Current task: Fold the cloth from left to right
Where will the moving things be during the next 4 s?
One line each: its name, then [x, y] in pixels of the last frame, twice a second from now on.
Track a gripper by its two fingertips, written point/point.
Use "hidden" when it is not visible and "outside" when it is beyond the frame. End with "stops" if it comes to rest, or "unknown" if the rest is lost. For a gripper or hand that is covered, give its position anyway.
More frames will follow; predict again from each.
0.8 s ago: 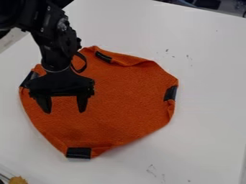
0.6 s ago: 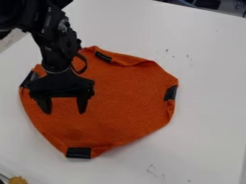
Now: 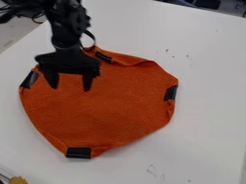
orange cloth with black taped corners: [96, 100] [96, 100] [96, 100] [95, 99] [94, 98] [95, 99] [101, 101] [110, 102] [113, 102]
black robot gripper: [54, 88]/[86, 91] [29, 72]/[57, 75] [17, 79]/[44, 80] [11, 83]/[33, 83] [23, 81]/[32, 81] [36, 79]/[40, 79] [60, 78]/[64, 79] [90, 81]/[94, 81] [105, 83]/[110, 83]

